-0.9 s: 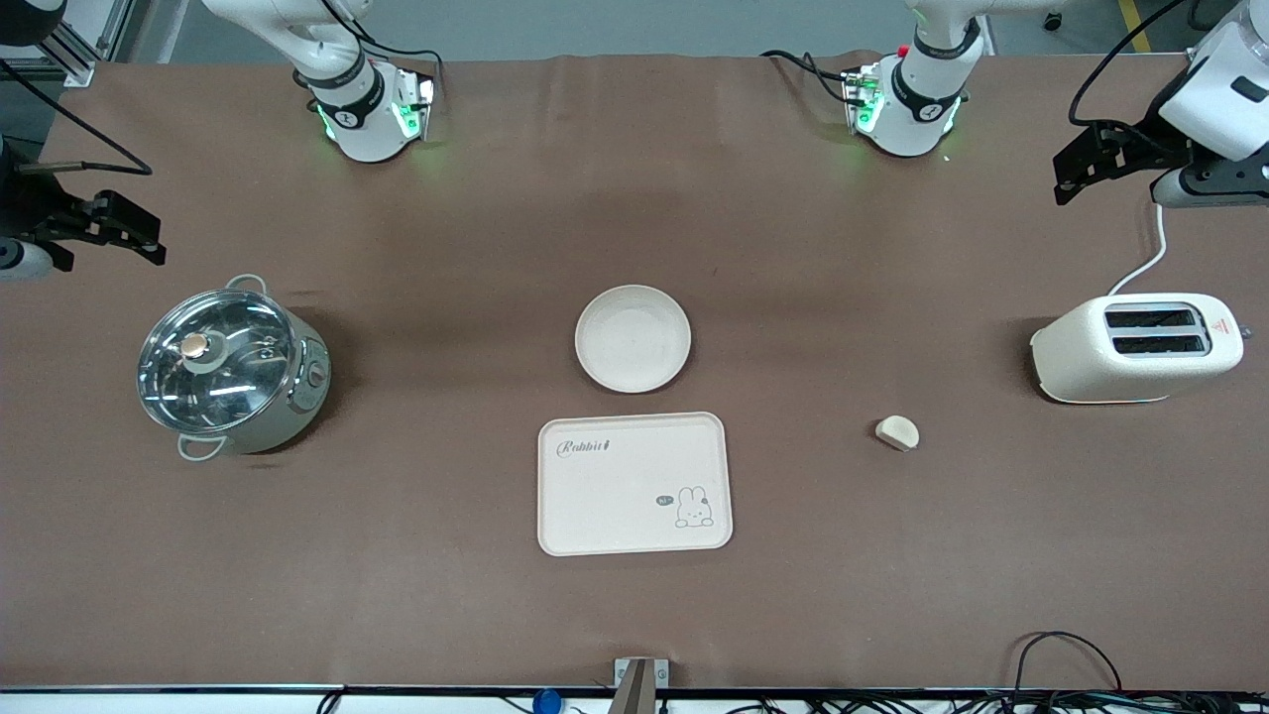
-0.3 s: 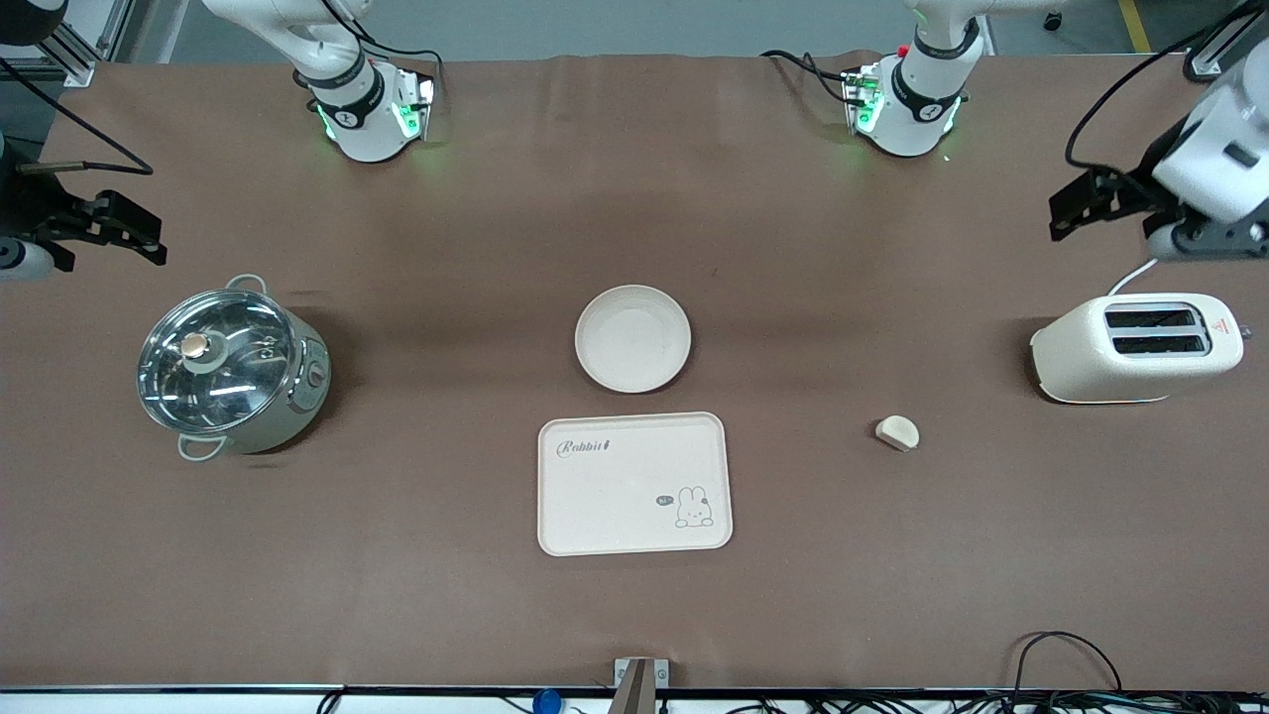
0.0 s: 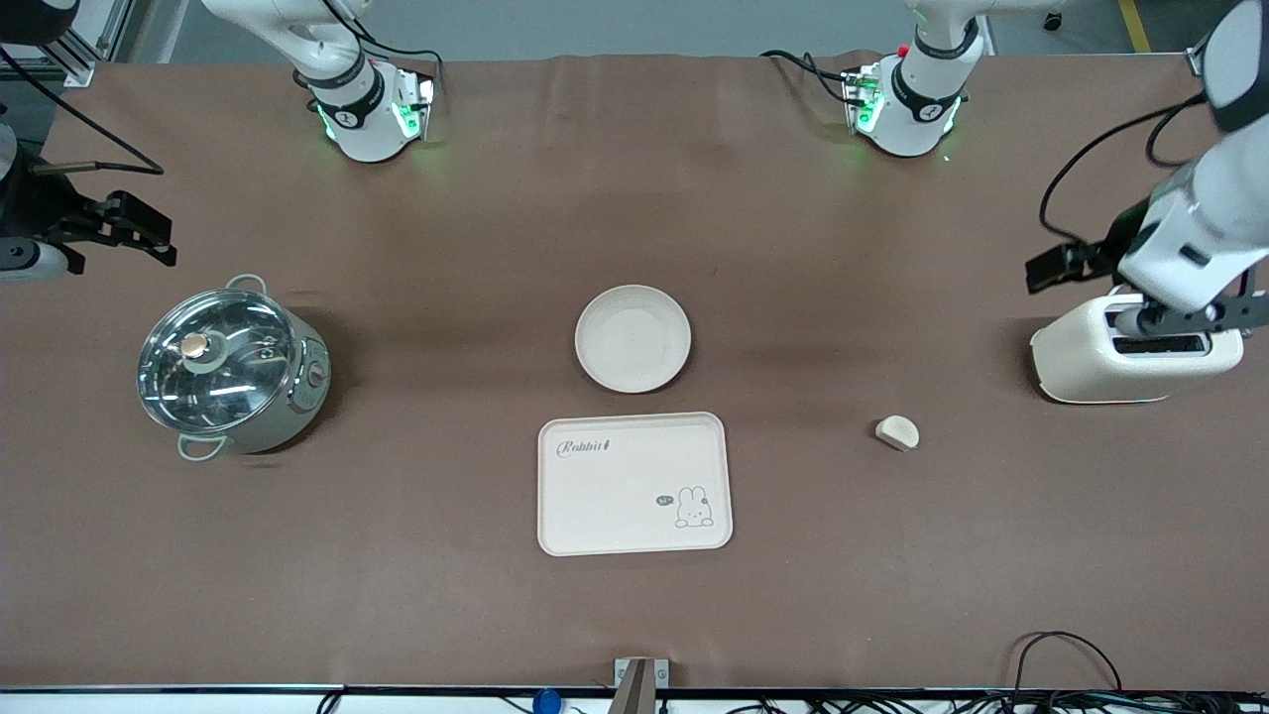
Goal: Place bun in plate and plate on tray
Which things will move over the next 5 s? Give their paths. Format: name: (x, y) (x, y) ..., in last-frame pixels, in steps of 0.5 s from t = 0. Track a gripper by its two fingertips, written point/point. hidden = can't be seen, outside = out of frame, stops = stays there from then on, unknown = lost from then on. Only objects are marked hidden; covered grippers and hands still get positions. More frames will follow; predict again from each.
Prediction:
small cream bun: (896, 432) (896, 432) (896, 432) (894, 431) (893, 431) (801, 412) (665, 363) (642, 364) (642, 377) (640, 401) (632, 451)
round cream plate: (632, 337) (632, 337) (632, 337) (632, 337) (632, 337) (632, 337) (632, 337) (633, 339) (637, 358) (639, 387) (632, 437)
robot's left gripper: (1033, 288)/(1109, 279) (967, 368)/(1022, 343) (932, 435)/(966, 396) (903, 451)/(932, 413) (886, 439)/(902, 418) (788, 417)/(797, 400) (650, 363)/(661, 344) (628, 368)/(651, 328) (697, 401)/(726, 353) (863, 396)/(921, 361) (998, 338)/(1078, 315)
robot's right gripper: (87, 266)/(172, 259) (183, 310)/(259, 294) (323, 368)/(390, 359) (479, 366)/(535, 367) (542, 332)/(592, 332) (557, 329)/(595, 330) (569, 332)/(583, 333) (577, 334)/(579, 334) (578, 337)/(580, 337) (584, 375)/(587, 375) (586, 443)/(588, 444)

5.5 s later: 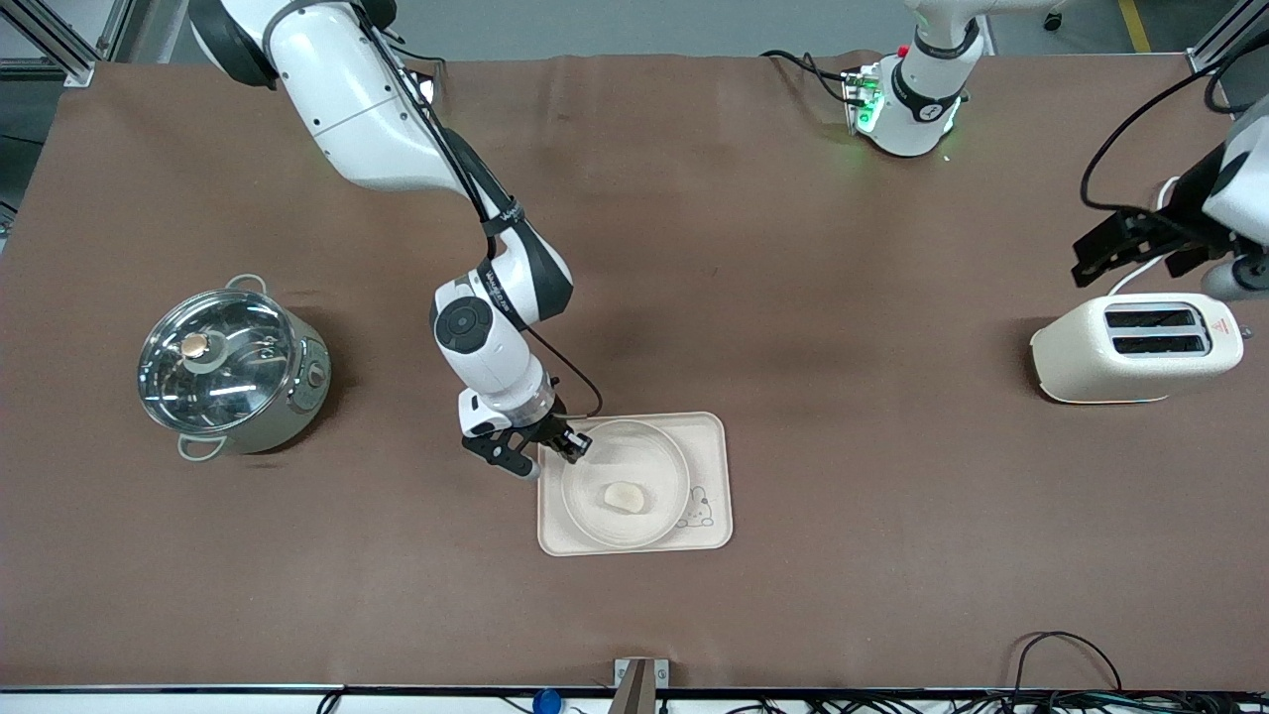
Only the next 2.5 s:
robot's left gripper: (1080, 280)/(1165, 270) (1077, 241)/(1163, 236) (1056, 236)/(1143, 234) (1064, 235)/(1151, 235) stops
robot's right gripper: (571, 458)/(573, 459) (577, 452)/(579, 453) (566, 447)/(590, 457) (548, 434)/(592, 454) (433, 394)/(490, 413) (208, 323)/(279, 328)

